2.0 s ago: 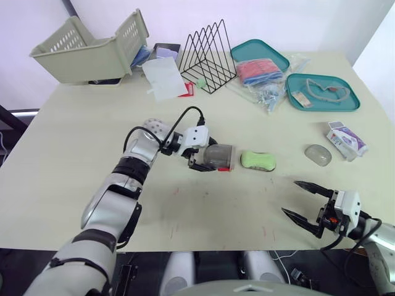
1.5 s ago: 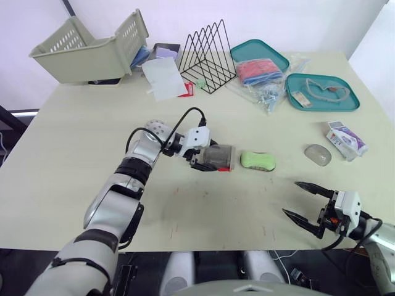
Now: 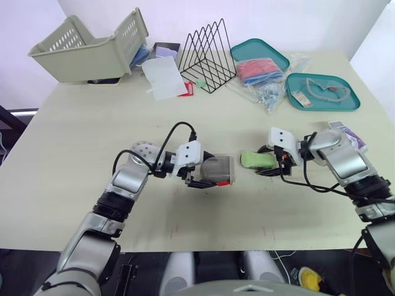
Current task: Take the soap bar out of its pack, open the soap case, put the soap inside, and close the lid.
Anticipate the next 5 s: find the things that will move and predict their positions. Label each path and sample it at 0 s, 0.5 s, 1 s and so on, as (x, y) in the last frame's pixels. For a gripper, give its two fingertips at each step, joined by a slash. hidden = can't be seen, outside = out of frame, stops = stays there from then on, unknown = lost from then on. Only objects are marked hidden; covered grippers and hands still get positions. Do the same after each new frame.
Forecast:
translucent grey soap case with red tab: (217, 170) (220, 169) (226, 168) (233, 168) (238, 167) (238, 166) (237, 166) (237, 165) (239, 164) (242, 164) (244, 163)
green soap bar: (258, 161) (267, 165) (263, 168) (259, 168) (251, 168) (243, 166) (242, 166) (242, 165) (244, 164) (247, 164) (249, 163)
left gripper: (216, 184)/(219, 159) (220, 183)/(222, 158) (225, 183)/(228, 157) (232, 182)/(234, 157) (237, 182)/(239, 156) (238, 181)/(240, 155) (237, 180)/(239, 155) (237, 180)/(238, 154) (238, 178)/(240, 152) (242, 179)/(243, 152) (244, 179)/(245, 151)
right gripper: (256, 173)/(256, 152) (267, 176)/(264, 156) (263, 179)/(261, 159) (259, 180)/(258, 159) (260, 177)/(259, 154) (262, 172)/(262, 150) (261, 172)/(261, 162) (265, 177)/(266, 173) (267, 183)/(271, 178) (250, 170)/(254, 172) (245, 167)/(249, 170)

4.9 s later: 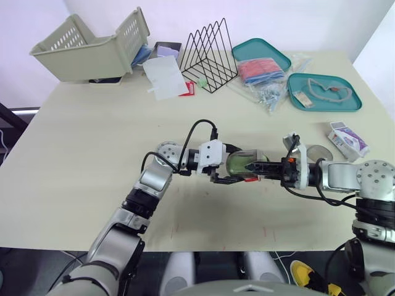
translucent grey soap case with red tab: (244, 163) (246, 163) (247, 163) (270, 160) (278, 161) (268, 166) (267, 165) (266, 165) (264, 164) (257, 164) (250, 166)
green soap bar: (249, 163) (251, 163) (252, 163) (274, 159) (280, 160) (270, 164) (269, 164) (268, 163) (265, 163) (258, 163) (251, 164)
left gripper: (244, 179)/(244, 152) (246, 179)/(246, 150) (248, 179)/(248, 149) (248, 174)/(246, 145) (256, 173)/(254, 145) (269, 177)/(267, 148) (270, 176)/(268, 147) (271, 173)/(268, 150) (266, 171)/(265, 152) (255, 172)/(256, 153) (248, 173)/(247, 154)
right gripper: (244, 166)/(249, 170) (246, 167)/(250, 170) (247, 169)/(251, 170) (273, 170)/(274, 161) (284, 173)/(282, 157) (275, 176)/(274, 160) (274, 175)/(273, 159) (273, 174)/(272, 158) (270, 174)/(270, 154) (262, 176)/(264, 148) (274, 177)/(283, 149)

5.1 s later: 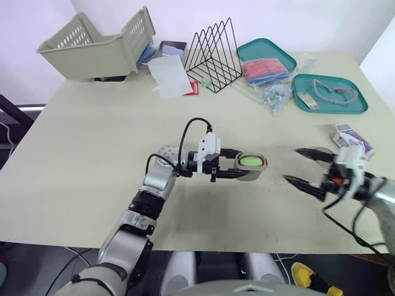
clear domed soap case lid: (318, 155) (318, 155) (318, 155) (318, 155) (318, 155) (318, 155) (303, 149) (273, 147) (259, 157) stops
right gripper: (283, 176)/(295, 150) (366, 201)/(392, 186) (352, 188)/(372, 171) (327, 156)/(346, 137) (318, 161)/(331, 142) (315, 161)/(325, 146) (301, 157)/(307, 141) (274, 157)/(277, 137) (262, 166)/(260, 145) (258, 166)/(256, 145) (256, 169)/(254, 146)

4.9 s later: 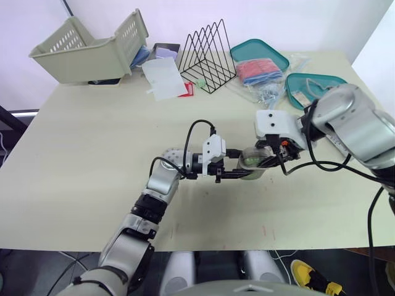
right gripper: (257, 166)/(255, 146) (254, 178)/(252, 148) (261, 178)/(260, 147) (275, 175)/(274, 153) (284, 170)/(285, 162) (279, 165)/(279, 160) (274, 161)/(274, 158) (272, 160)/(272, 158) (270, 160)/(270, 157) (271, 154)/(271, 151) (265, 154)/(265, 151)

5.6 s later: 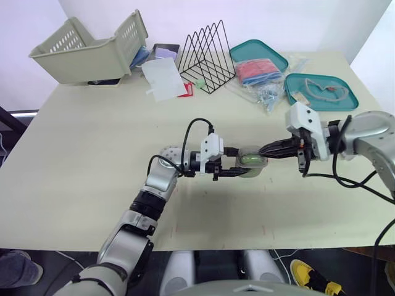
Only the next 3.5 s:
translucent grey soap case with red tab: (251, 165) (251, 165) (252, 165) (252, 164) (246, 178) (246, 177) (246, 173) (246, 173)
green soap bar: (251, 163) (251, 163) (252, 163) (252, 163) (246, 175) (247, 174) (246, 171) (247, 171)
left gripper: (249, 171)/(248, 152) (249, 171)/(248, 152) (251, 171)/(249, 152) (249, 171)/(248, 152) (246, 175)/(244, 164) (251, 167)/(248, 165) (242, 164)/(237, 155) (225, 159)/(216, 141)
right gripper: (259, 154)/(259, 152) (256, 155)/(256, 152) (249, 159)/(249, 157) (273, 160)/(275, 141) (281, 181)/(284, 152) (281, 188)/(283, 157) (278, 184)/(282, 153) (276, 176)/(284, 148)

